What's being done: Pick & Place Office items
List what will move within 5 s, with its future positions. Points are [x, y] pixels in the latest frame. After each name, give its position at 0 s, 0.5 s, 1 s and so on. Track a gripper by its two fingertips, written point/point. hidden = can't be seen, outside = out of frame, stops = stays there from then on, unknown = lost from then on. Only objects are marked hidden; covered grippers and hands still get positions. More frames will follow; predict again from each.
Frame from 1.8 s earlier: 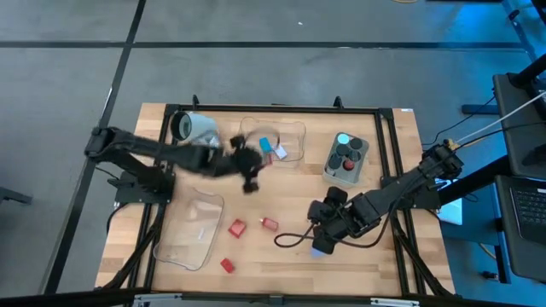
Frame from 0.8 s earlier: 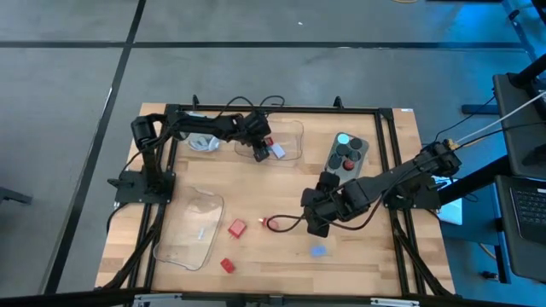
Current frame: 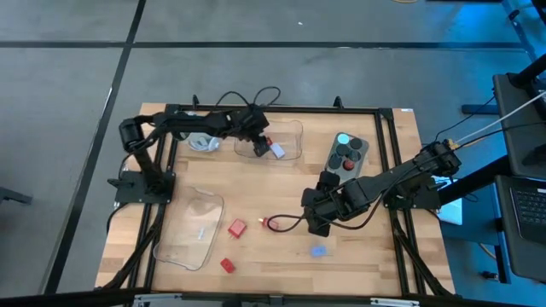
small pink bottle: [269, 223] [269, 223] [269, 223] hidden hidden hidden [241, 200] [210, 219] [197, 234] hidden hidden
robot's left gripper: [263, 132]/[268, 140] [269, 166]/[270, 176] [270, 209]/[268, 222] [273, 222]/[269, 234] [273, 217]/[269, 228] [269, 220]/[267, 227] [248, 197]/[248, 204] [201, 224]/[204, 230] [183, 224]/[188, 229] [186, 231]/[190, 237] [190, 229]/[190, 237]
robot's right gripper: [310, 211]/[313, 195] [314, 211]/[313, 194] [312, 209]/[314, 192] [311, 209]/[315, 193] [311, 209]/[315, 193] [311, 208]/[315, 192] [310, 205]/[314, 189] [309, 199]/[313, 184] [308, 194]/[312, 179] stops

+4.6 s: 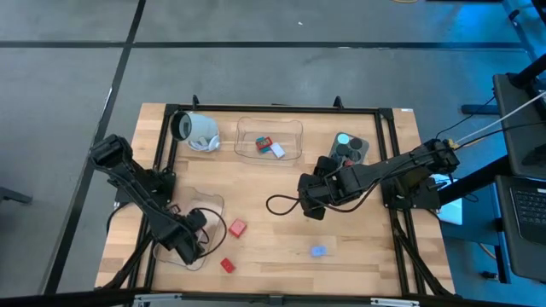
robot's left gripper: [186, 230]/[190, 236] [190, 232]/[189, 239] [189, 239]/[187, 247] [188, 239]/[187, 248] [183, 239]/[183, 249] [190, 229]/[190, 238] [238, 208]/[241, 218] [244, 200]/[251, 212] [244, 215]/[251, 227] [238, 217]/[242, 230] [234, 218]/[239, 231]
robot's right gripper: [307, 193]/[311, 178] [306, 194]/[311, 178] [306, 194]/[311, 178] [306, 194]/[311, 178] [306, 194]/[311, 178] [307, 196]/[311, 181] [307, 196]/[311, 181] [299, 198]/[303, 183] [291, 200]/[296, 184] stops

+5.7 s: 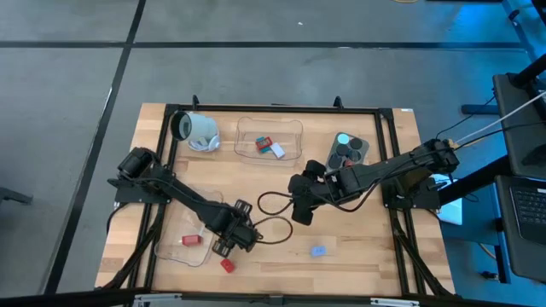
robot's left gripper: [243, 224]/[236, 237] [242, 226]/[233, 238] [244, 223]/[233, 239] [245, 222]/[235, 239] [242, 221]/[233, 237] [243, 219]/[234, 235] [243, 207]/[233, 221] [240, 213]/[235, 219] [249, 214]/[246, 221] [208, 210]/[209, 217] [182, 213]/[185, 219]

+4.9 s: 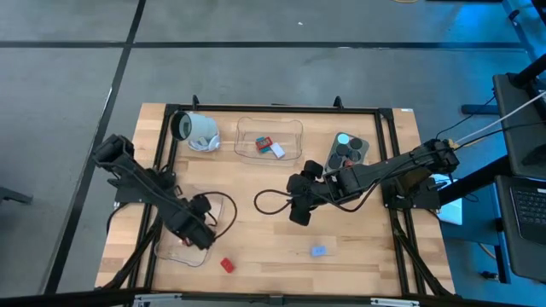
robot's left gripper: [183, 211]/[186, 217] [187, 212]/[190, 219] [187, 207]/[190, 213] [186, 203]/[189, 212] [208, 209]/[211, 219] [235, 259]/[232, 271] [232, 264]/[230, 277] [230, 263]/[223, 281] [232, 259]/[225, 276] [235, 268]/[226, 285] [236, 266]/[226, 282]

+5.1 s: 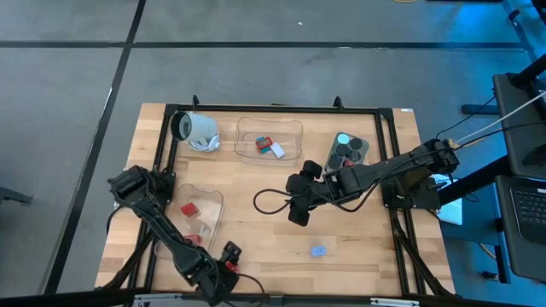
red rectangular block: [230, 267] [232, 265] [232, 264] hidden [213, 222] [208, 216] [206, 218] stops
robot's left gripper: [237, 265]/[226, 281] [239, 261]/[227, 276] [237, 263]/[229, 273] [236, 247]/[232, 260] [208, 212]/[208, 225] [206, 210]/[209, 222] [205, 215]/[208, 227] [202, 211]/[205, 222] [201, 210]/[206, 223] [199, 207]/[205, 221] [208, 199]/[216, 212]
robot's right gripper: [286, 200]/[291, 185] [285, 200]/[290, 185] [285, 200]/[290, 185] [284, 200]/[289, 185] [284, 200]/[289, 185] [284, 200]/[289, 185] [284, 200]/[288, 185] [283, 201]/[288, 185] [283, 201]/[288, 185] [281, 200]/[286, 185] [308, 237]/[308, 221]

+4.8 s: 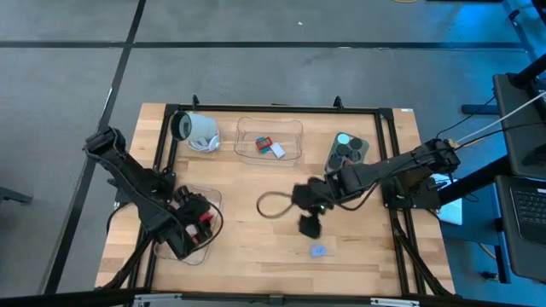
small blue block: [318, 251] hidden hidden hidden hidden hidden [255, 189] [255, 194] stops
robot's left gripper: [205, 202]/[213, 216] [209, 197]/[218, 210] [209, 196]/[218, 210] [211, 197]/[220, 210] [211, 197]/[220, 210] [202, 194]/[212, 207] [193, 186]/[204, 198] [192, 185]/[203, 197] [192, 185]/[203, 197] [210, 180]/[219, 194] [247, 189]/[248, 205]
robot's right gripper: [296, 222]/[299, 207] [310, 244]/[310, 226] [318, 261]/[313, 238] [319, 261]/[315, 241] [318, 251]/[317, 245] [268, 219]/[269, 212] [255, 195]/[257, 190] [255, 197]/[258, 191] [255, 198]/[259, 190] [278, 198]/[282, 184] [318, 184]/[325, 168]

